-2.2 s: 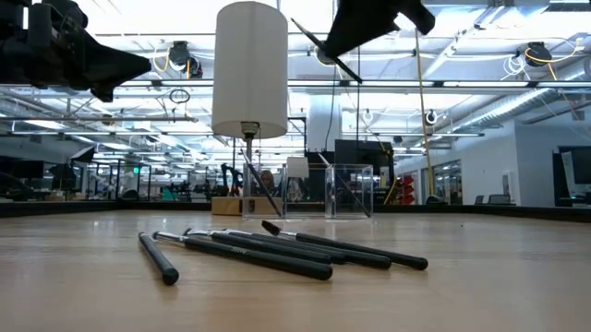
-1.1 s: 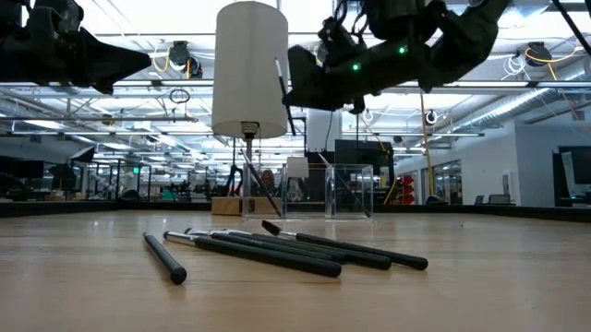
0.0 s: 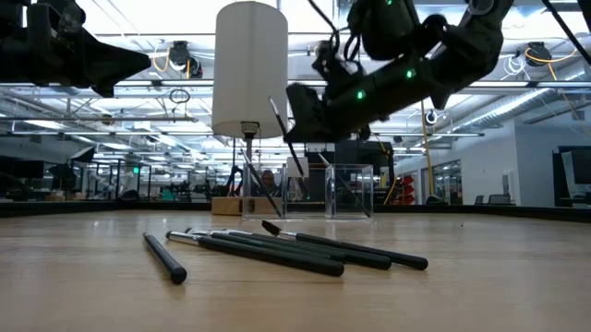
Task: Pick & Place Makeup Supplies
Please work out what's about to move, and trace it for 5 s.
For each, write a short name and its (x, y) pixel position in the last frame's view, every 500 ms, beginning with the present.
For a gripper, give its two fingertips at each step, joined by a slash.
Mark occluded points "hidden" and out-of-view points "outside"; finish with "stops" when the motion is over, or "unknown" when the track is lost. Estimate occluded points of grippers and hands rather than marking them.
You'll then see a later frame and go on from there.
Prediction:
thin black makeup brush: (286, 136) (290, 158) (295, 170) (301, 183) stops
black spoolie brush: (345, 246) (345, 246) (345, 246) (345, 246) (345, 246) (345, 246) (345, 246) (345, 246) (353, 247) (363, 244) (338, 212)
robot's left gripper: (151, 65)/(148, 62) (151, 57)/(148, 55) (150, 56)/(148, 53) (151, 62)/(148, 59) (151, 63)/(148, 60) (150, 70)/(148, 66) (150, 66)/(147, 62) (149, 43)/(146, 39) (150, 50)/(147, 47) (150, 62)/(148, 58) (145, 57)/(141, 53)
robot's right gripper: (291, 138)/(291, 138) (296, 158)/(296, 158) (291, 160)/(292, 160) (289, 159)/(294, 160) (296, 38)/(305, 42) outside (269, 138)/(292, 149) (306, 232)/(335, 236) (322, 263)/(342, 264) (332, 264)/(339, 263) (309, 234)/(309, 234)

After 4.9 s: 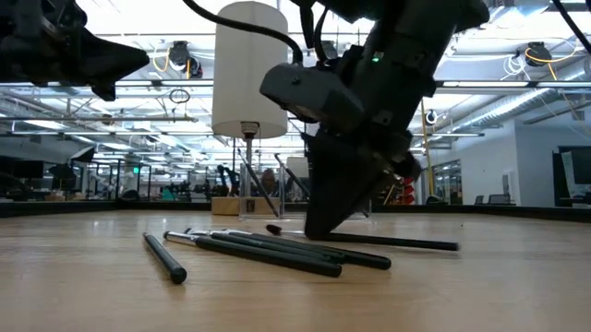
black spoolie brush: (363, 239) (240, 107) (196, 5) (186, 5) (175, 6) (177, 18) (179, 31) (177, 38) (181, 42) (198, 48) (223, 61)
robot's left gripper: (148, 61)/(145, 58) (139, 46)/(133, 41) (125, 33)/(117, 27) (137, 55)/(122, 44) (169, 36)/(140, 14) (200, 51)/(182, 35) (195, 38)/(176, 21) (182, 32)/(180, 31) (186, 45)/(185, 45) (203, 34)/(203, 33) (231, 74)/(232, 73)
robot's right gripper: (326, 260)/(326, 260) (234, 98)/(234, 98) outside (181, 2)/(181, 2) outside (178, 12)/(178, 12) (175, 7)/(175, 7) (175, 12)/(175, 12) (202, 15)/(217, 17) outside (394, 30)/(394, 30)

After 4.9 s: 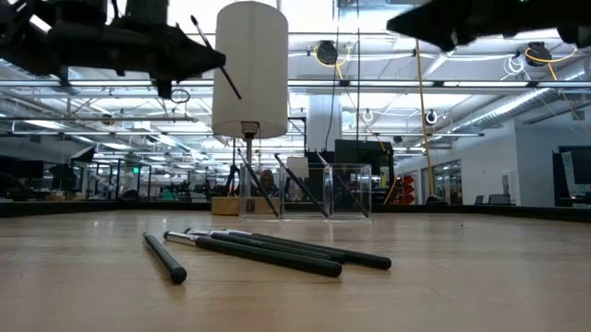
black spoolie brush: (216, 57) (249, 77) (248, 105) (256, 120) (264, 136) (267, 147) (263, 152) (263, 154) (264, 161) (263, 167) (257, 169)
robot's left gripper: (226, 62)/(226, 61) (255, 78)/(256, 77) (253, 106)/(255, 105) (257, 129)/(258, 129) (269, 137)/(271, 137) (265, 149)/(266, 149) (268, 153)/(269, 152) (267, 152)/(269, 151) (266, 152)/(273, 149) (264, 123)/(266, 122) (250, 104)/(250, 104)
robot's right gripper: (385, 19)/(385, 19) (409, 60)/(409, 60) (415, 74)/(415, 74) (416, 75)/(416, 75) (416, 75)/(416, 75) (417, 76)/(417, 76) (417, 76)/(417, 76) (416, 76)/(416, 76) (415, 80)/(415, 80) (413, 84)/(413, 84) (409, 76)/(409, 76)

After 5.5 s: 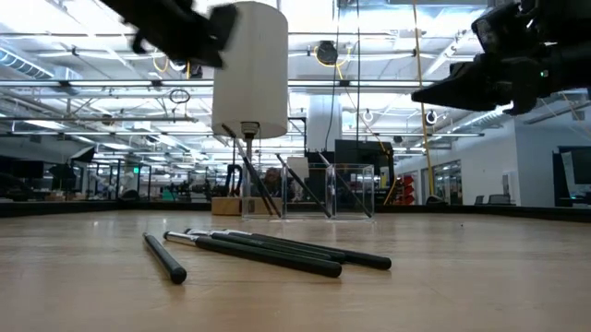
long black makeup brush: (307, 248) (307, 248) (307, 248) (307, 248) (307, 248) (307, 248) (313, 248) (329, 246) (342, 245) (340, 243) (342, 240)
robot's left gripper: (219, 61)/(220, 61) (166, 24)/(166, 24) (150, 12)/(150, 12) (144, 34)/(144, 33) stops
robot's right gripper: (410, 86)/(410, 86) (408, 72)/(408, 72) (373, 31)/(373, 31) (299, 6)/(299, 7) (204, 72)/(234, 116) (245, 182)/(268, 191) (248, 213)/(269, 217) (262, 233)/(283, 231) (304, 246)/(320, 240) (345, 292)/(355, 284) (343, 274)/(343, 274)

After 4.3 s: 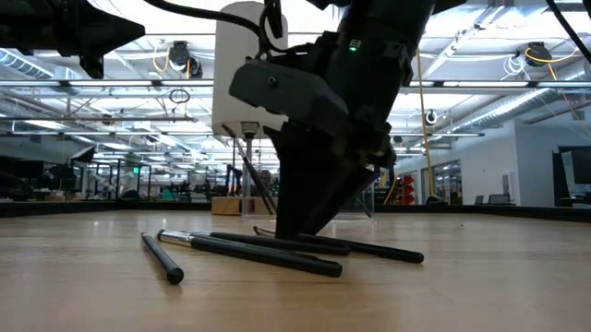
long black makeup brush: (339, 244) (342, 240) hidden hidden (332, 29) (352, 56) (344, 61) (331, 92) (329, 124) (332, 149) (337, 164)
robot's left gripper: (144, 31)/(144, 31) (144, 31)/(144, 30) (144, 32)/(144, 31) (144, 31)/(144, 31) (145, 30)/(144, 29) (147, 32)/(146, 32) (147, 52)/(147, 51) (147, 44)/(147, 43) stops
robot's right gripper: (330, 277)/(344, 268) (354, 293)/(354, 292) (305, 163)/(305, 163) outside (318, 2)/(318, 2) (344, 50)/(344, 50) (339, 45)/(339, 45) (328, 74)/(328, 74) (325, 110)/(325, 110) (327, 131)/(327, 131) (331, 150)/(331, 150)

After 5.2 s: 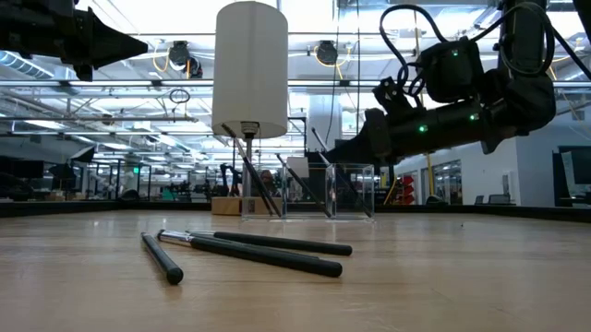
robot's left gripper: (147, 47)/(147, 47) (147, 48)/(147, 47) (147, 48)/(147, 47) (145, 51)/(145, 51) (142, 93)/(142, 93) (162, 82)/(162, 82) (164, 75)/(164, 74) (167, 58)/(167, 58) (169, 59)/(169, 59) (169, 59)/(169, 59) (168, 65)/(168, 65)
robot's right gripper: (332, 152)/(332, 152) (331, 152)/(332, 153) (328, 126)/(332, 128) (386, 50)/(386, 50) (428, 80)/(428, 80) (379, 28)/(379, 28) (234, 1)/(234, 2) (236, 175)/(254, 179) (251, 218)/(268, 220) (279, 254)/(294, 251) (331, 300)/(338, 288)

